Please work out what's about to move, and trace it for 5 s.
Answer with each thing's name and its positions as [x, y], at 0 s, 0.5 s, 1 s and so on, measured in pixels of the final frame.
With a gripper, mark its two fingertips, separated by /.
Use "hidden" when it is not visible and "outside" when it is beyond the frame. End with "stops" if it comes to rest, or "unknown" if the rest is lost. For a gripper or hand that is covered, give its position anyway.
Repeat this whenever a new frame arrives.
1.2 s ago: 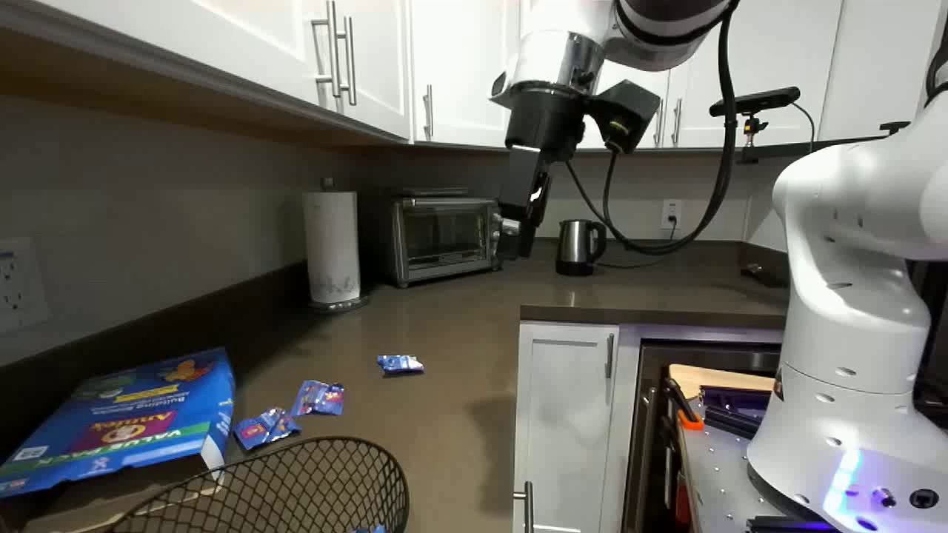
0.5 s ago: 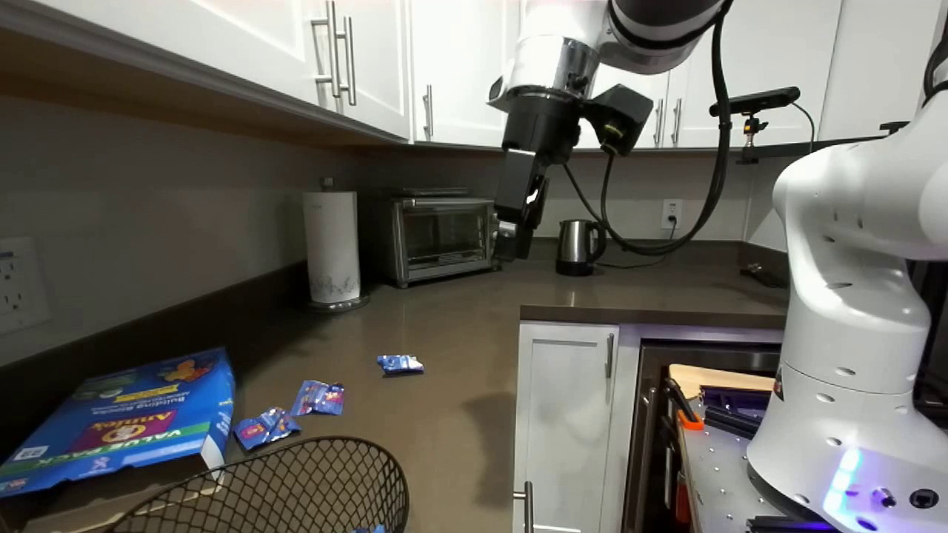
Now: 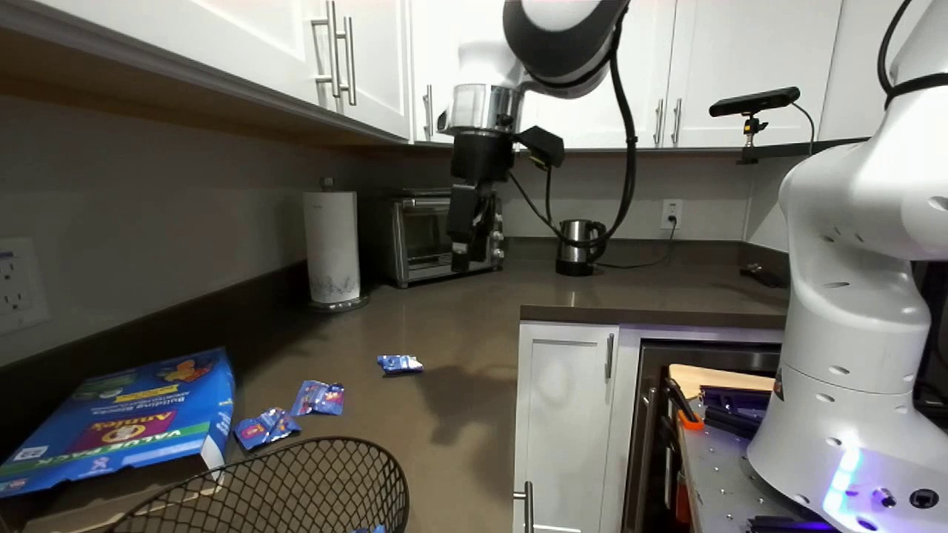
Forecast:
small blue snack packet: [400, 364] [400, 364] [400, 364] [401, 364] [402, 364] [403, 364] [404, 362] [407, 361] [425, 363] [442, 367] [418, 359]
gripper: [478, 262]/[461, 273] [436, 289]/[419, 304] [415, 309]/[395, 326] [402, 326]/[381, 344] [405, 344]/[387, 362] [409, 357]/[394, 372] [402, 364]/[397, 370] [404, 365]/[401, 368] [425, 370]/[423, 373] [447, 374]/[445, 378] [421, 363]/[421, 368]

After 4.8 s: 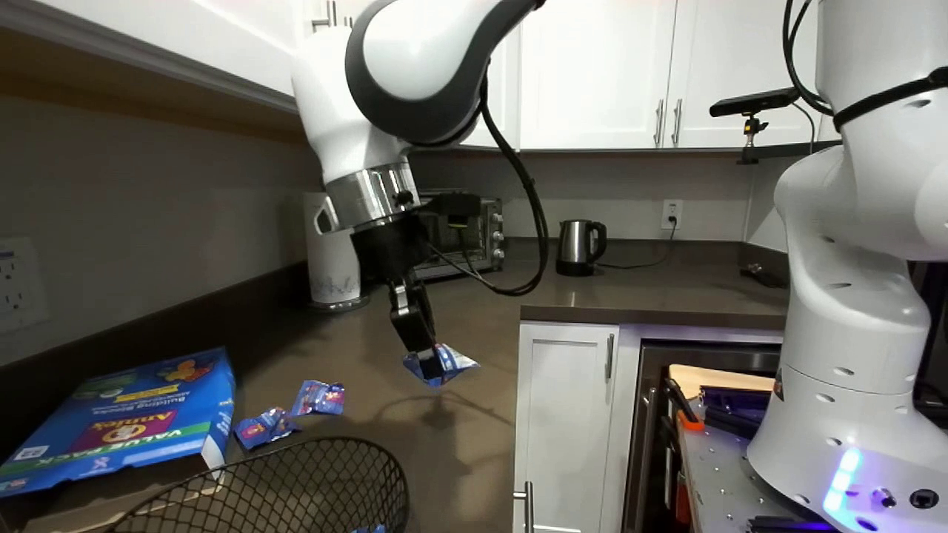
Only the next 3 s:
small blue snack packet: [440, 364] [386, 352] [323, 352] [309, 359] [316, 382] [330, 451] [343, 519]
gripper: [435, 370]/[435, 375] [383, 358]/[384, 363] [311, 357]/[313, 361] [295, 370]/[299, 373] [310, 377]/[316, 379] [318, 388]/[326, 388] [307, 404]/[338, 405]

